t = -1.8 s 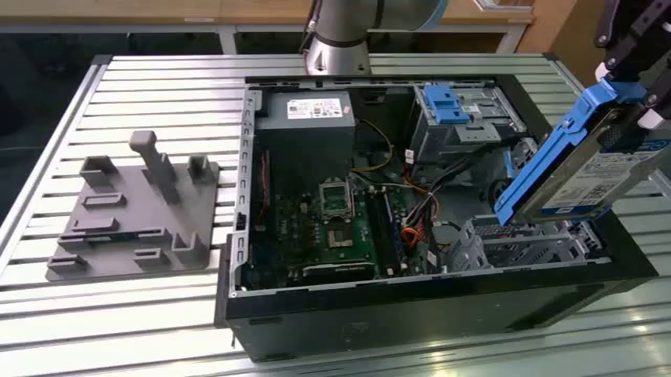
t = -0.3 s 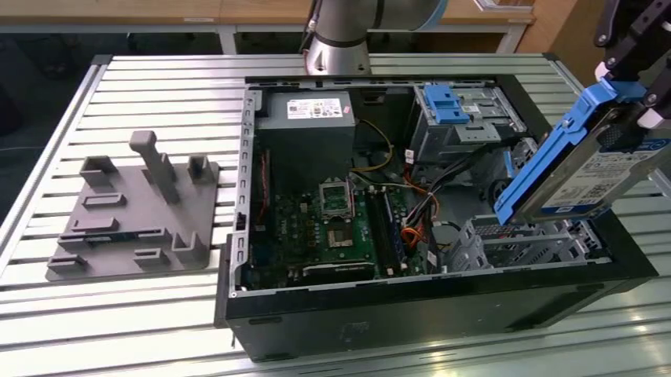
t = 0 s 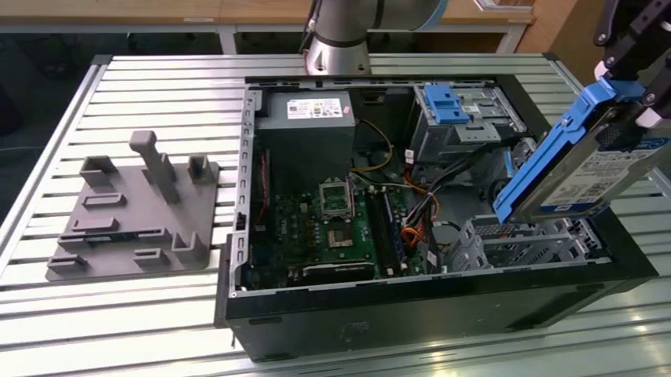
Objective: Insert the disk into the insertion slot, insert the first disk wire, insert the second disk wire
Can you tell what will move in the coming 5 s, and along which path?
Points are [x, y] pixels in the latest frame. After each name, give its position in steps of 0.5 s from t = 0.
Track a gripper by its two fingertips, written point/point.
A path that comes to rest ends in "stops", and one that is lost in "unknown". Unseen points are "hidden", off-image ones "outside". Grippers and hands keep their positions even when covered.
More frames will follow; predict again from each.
hard disk in blue caddy: [587, 157] [586, 153] [584, 149] [583, 146] [583, 146] [583, 146] [584, 146] [583, 147] [579, 147] [577, 148] [574, 150]
gripper: [586, 115]/[607, 139] [584, 112]/[604, 136] [582, 109]/[601, 133] [581, 107]/[600, 132] [582, 107]/[600, 132] [585, 108]/[604, 133] [584, 109]/[602, 134] [580, 109]/[598, 134] [577, 110]/[594, 134] [573, 112]/[590, 136] [570, 115]/[587, 139]

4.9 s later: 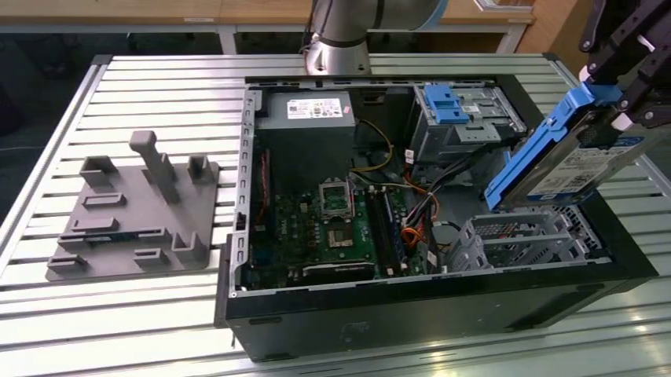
hard disk in blue caddy: [575, 150] [573, 152] [571, 154] [569, 156] [569, 158] [568, 161] [567, 163] [566, 165] [565, 169] [564, 172] [562, 175]
gripper: [571, 115]/[587, 138] [568, 118]/[584, 142] [566, 121]/[582, 144] [564, 123]/[580, 147] [563, 125]/[579, 149] [563, 128]/[578, 151] [561, 130]/[577, 154] [561, 134]/[576, 157] [560, 137]/[575, 161] [559, 140]/[574, 164] [558, 144]/[573, 168]

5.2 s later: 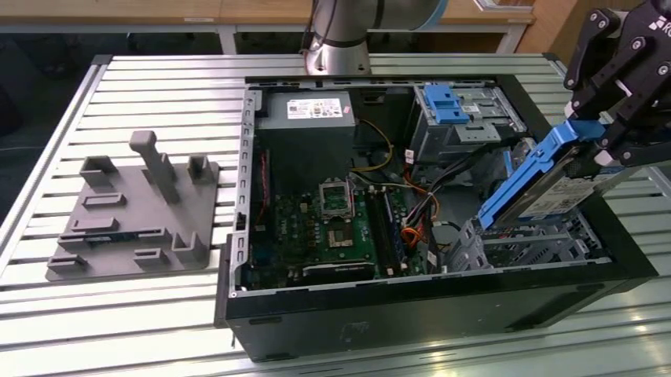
hard disk in blue caddy: [562, 176] [561, 178] [558, 181] [555, 184] [554, 186] [554, 186] [555, 185] [553, 187] [552, 188] [548, 194] [541, 202]
gripper: [558, 146]/[573, 170] [556, 149]/[571, 173] [553, 153]/[567, 177] [550, 158]/[564, 181] [547, 161]/[561, 184] [547, 160]/[561, 184] [546, 158]/[560, 182] [546, 159]/[559, 182] [544, 164]/[557, 188] [541, 170]/[553, 194] [538, 177]/[549, 200]

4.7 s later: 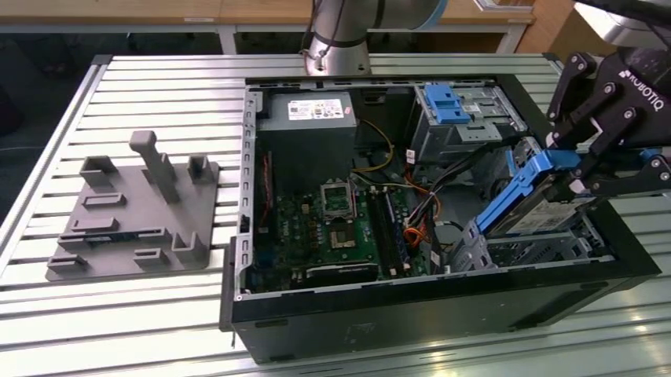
hard disk in blue caddy: [546, 196] [537, 205] [529, 215] [520, 224] [506, 245] stops
gripper: [540, 173]/[552, 196] [537, 179]/[548, 202] [534, 185]/[545, 208] [530, 186]/[543, 215] [529, 181]/[547, 220] [529, 181]/[547, 220] [529, 181]/[547, 220] [528, 181]/[547, 220] [534, 182]/[553, 221] [535, 180]/[555, 217] [526, 167]/[544, 201]

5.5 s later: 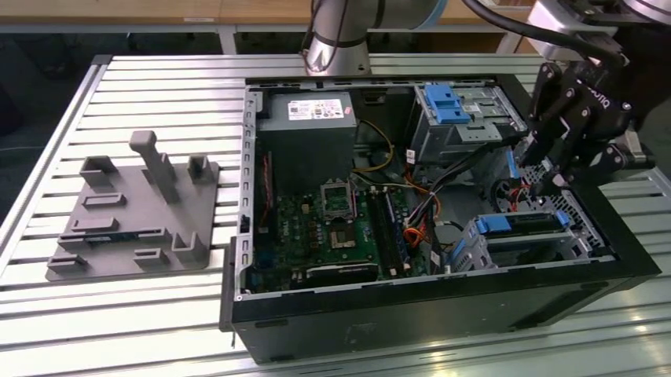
gripper: [526, 165]/[543, 195] [533, 166]/[547, 188] [540, 162]/[554, 183] [537, 164]/[550, 184] [537, 169]/[550, 189] [538, 174]/[552, 194] [537, 178]/[551, 198] [537, 181]/[551, 200] [534, 181]/[548, 200] stops

